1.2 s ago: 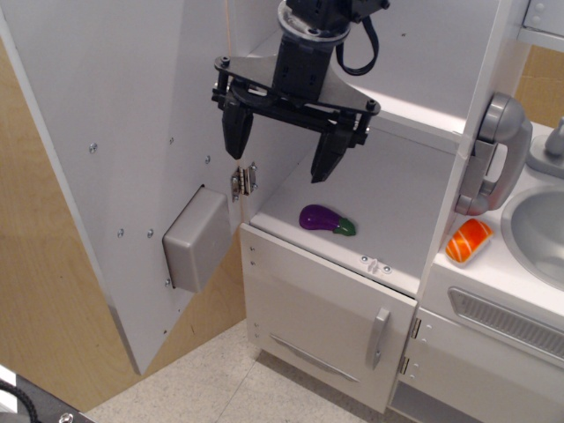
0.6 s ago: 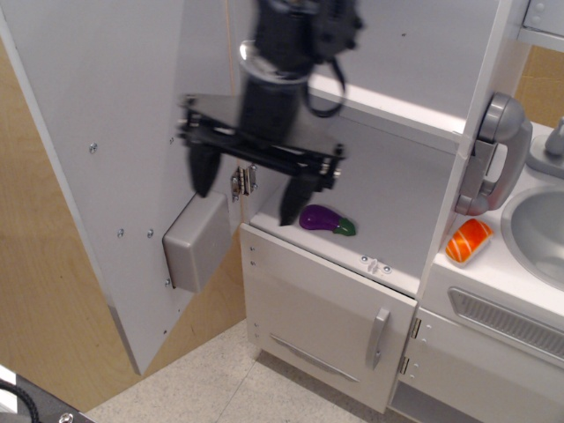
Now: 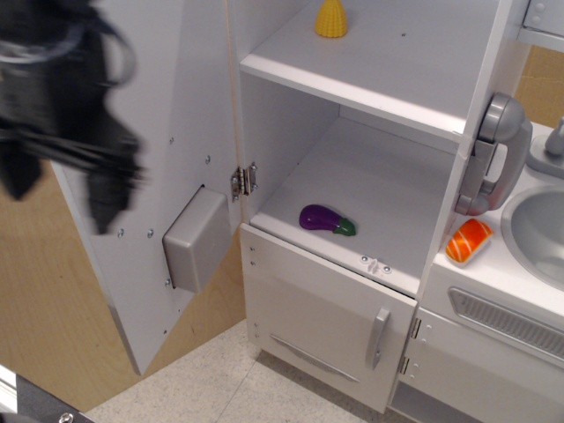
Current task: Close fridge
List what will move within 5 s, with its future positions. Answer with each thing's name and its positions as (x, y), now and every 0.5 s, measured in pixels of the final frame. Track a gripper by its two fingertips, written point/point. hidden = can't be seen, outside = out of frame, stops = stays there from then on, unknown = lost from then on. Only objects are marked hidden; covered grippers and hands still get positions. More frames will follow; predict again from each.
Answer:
white fridge door with dispenser: (137, 132) (137, 132) (137, 132) (168, 135) (221, 140) (273, 144) (318, 141) (347, 132) (356, 124) stops
black two-finger gripper: (17, 199)/(102, 234) outside outside outside outside (162, 100)/(236, 113) (189, 86)/(260, 95) (223, 70)/(290, 78) (234, 62)/(299, 68) (234, 76)/(297, 82) (193, 105)/(264, 117)

